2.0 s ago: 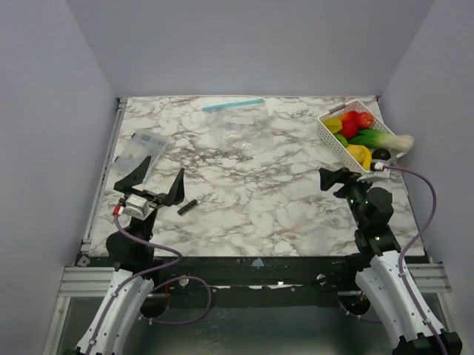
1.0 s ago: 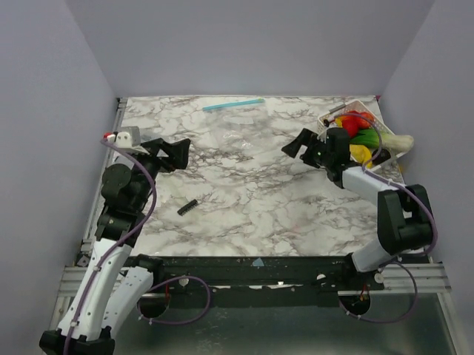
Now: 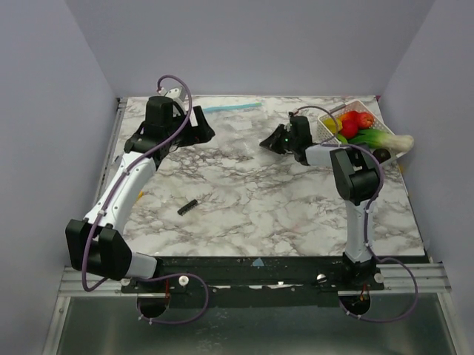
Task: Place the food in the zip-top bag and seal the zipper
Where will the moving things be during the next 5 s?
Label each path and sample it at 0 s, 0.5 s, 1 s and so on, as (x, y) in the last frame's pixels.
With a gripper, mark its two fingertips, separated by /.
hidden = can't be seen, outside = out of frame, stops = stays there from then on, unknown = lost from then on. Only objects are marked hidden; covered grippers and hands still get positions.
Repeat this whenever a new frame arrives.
clear zip-top bag with blue zipper: (237, 131) (231, 207) (238, 204) (246, 207) (256, 209) (262, 210) (262, 209) (264, 207) (265, 198) (270, 189) (272, 189)
robot's left gripper: (192, 136)/(214, 133) (209, 146)/(229, 149) (210, 145)/(229, 148) (194, 139)/(214, 139) (196, 139)/(215, 138) (192, 139)/(211, 138) (189, 136)/(207, 134) (192, 137)/(209, 135) (213, 145)/(226, 143) (244, 164)/(255, 167) (244, 165)/(256, 171)
robot's right gripper: (260, 145)/(261, 145) (269, 211)/(269, 211) (282, 183)/(297, 185) (239, 226)/(254, 223) (268, 207)/(292, 206) (228, 185)/(251, 189) (233, 192)/(247, 193) (244, 195)/(244, 195) (253, 181)/(253, 181) (264, 170)/(264, 170) (263, 171)/(263, 171)

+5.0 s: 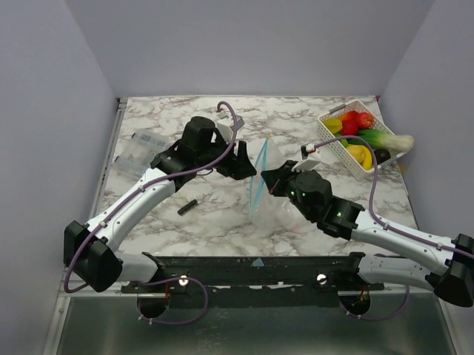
clear zip-top bag with blue zipper: (272, 189) (239, 168) (219, 166) (222, 176) (225, 180) (225, 179) (225, 178) (229, 178) (225, 177) (220, 176) (221, 176)
robot's left gripper: (244, 165)/(256, 171) (237, 161)/(237, 161) (204, 143)/(205, 143) (248, 183)/(249, 183) (251, 181)/(251, 181) (243, 177)/(244, 177) (235, 171)/(235, 171) (228, 162)/(229, 162) (233, 167)/(234, 167) (236, 169)/(236, 169) (238, 170)/(238, 170)
robot's right gripper: (263, 171)/(263, 171) (253, 173)/(273, 175) (269, 172)/(293, 177) (263, 179)/(278, 184) (257, 179)/(262, 181) (250, 178)/(250, 178) (252, 180)/(252, 180) (265, 185)/(265, 185) (262, 182)/(269, 182) (280, 164)/(291, 166) (338, 134)/(350, 144)

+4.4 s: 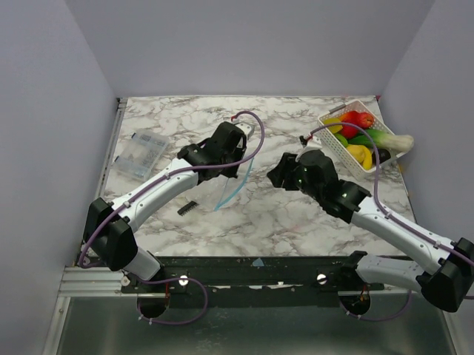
clear zip-top bag with blue zipper: (219, 176) (221, 176) (222, 177) (224, 177) (224, 177) (224, 177) (223, 176) (221, 173) (224, 175) (230, 177) (232, 179)
yellow starfruit: (333, 125) (333, 125) (333, 125) (333, 125) (332, 123) (333, 130) (307, 163) (269, 184) (253, 175) (256, 176) (232, 181)
robot's left gripper: (235, 169)/(235, 169) (238, 170)/(238, 170) (240, 170)/(240, 170) (243, 170)/(243, 171) (244, 171)/(244, 171) (244, 171)/(244, 171) (244, 172)/(244, 172) (241, 169)/(241, 169) (245, 170)/(245, 170) stops
robot's right gripper: (270, 172)/(281, 173) (333, 137)/(344, 145) (340, 116)/(357, 130) (329, 123)/(342, 135) (328, 121)/(334, 127) (338, 121)/(344, 126) (303, 167)/(309, 170) (275, 185)/(280, 182) (257, 176)/(263, 174) (257, 177)/(265, 176) (245, 177)/(261, 180)

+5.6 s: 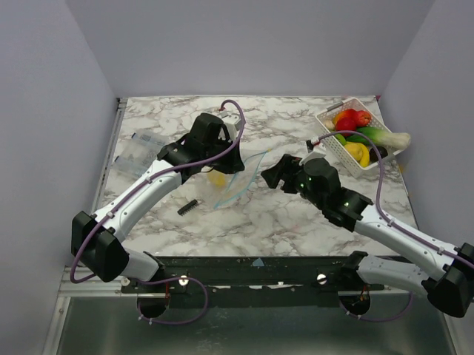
yellow pear: (353, 151) hidden hidden (353, 151) (353, 151) (352, 150) (343, 144) (314, 156) (282, 171) (254, 180) (248, 185)
robot's right gripper: (263, 172)/(281, 174) (314, 147)/(336, 159) (347, 134)/(367, 150) (344, 144)/(364, 157) (343, 145)/(362, 158) (348, 143)/(362, 152) (346, 139)/(359, 149) (290, 159)/(302, 162) (266, 198)/(277, 194) (255, 182)/(265, 174) (248, 186)/(259, 178)

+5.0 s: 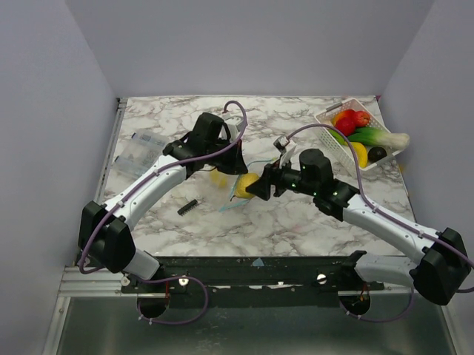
yellow pear: (247, 186) (250, 181) (231, 183) (233, 180) (232, 178) (232, 178) (232, 177) (231, 175) (231, 175) (233, 172) (236, 172)
red pomegranate: (344, 126) (344, 126) (344, 126) (344, 126) (344, 126) (344, 126) (344, 126) (344, 127) (343, 127) (320, 135) (300, 151)
robot's right gripper: (249, 186)/(259, 178) (253, 178)/(266, 177) (251, 176)/(269, 177) (277, 163)/(297, 165) (309, 151)/(333, 160) (334, 137)/(354, 152) (339, 114)/(359, 126) (337, 120)/(355, 128) (339, 121)/(354, 127) (315, 128)/(327, 135) (286, 148)/(296, 149)

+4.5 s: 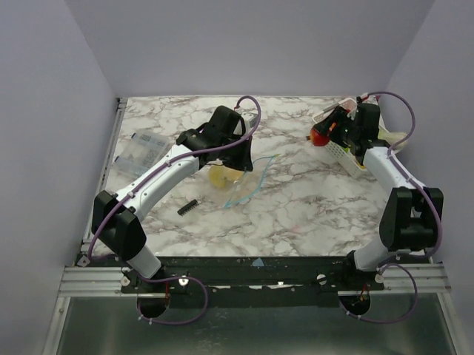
clear zip-top bag with blue zipper: (236, 178) (239, 179) (242, 179) (245, 180) (247, 181) stops
yellow starfruit: (217, 176) (222, 177) (227, 178) (230, 179) (230, 184) (229, 189) stops
yellow pear: (233, 172) (236, 172) (239, 172) (242, 173) (242, 175) (241, 178) stops
red pomegranate: (320, 135) (300, 151) (280, 167) (262, 181) (255, 185) (248, 190) stops
robot's left gripper: (252, 168)/(252, 169) (255, 167)/(255, 167) (261, 165)/(261, 165) (261, 164)/(262, 164) (262, 162)/(263, 162) (261, 162)/(261, 162) (258, 161)/(259, 161) (254, 159)/(254, 159) (254, 162)/(254, 162) (254, 164)/(255, 164) (256, 166)/(256, 166)
robot's right gripper: (316, 127)/(328, 135) (286, 148)/(296, 149) (260, 174)/(266, 168) (263, 174)/(273, 172) (264, 173)/(274, 176) (260, 175)/(273, 179) (266, 159)/(281, 162) (289, 127)/(309, 131) (336, 118)/(354, 130) (333, 125)/(349, 135) (328, 134)/(345, 141)

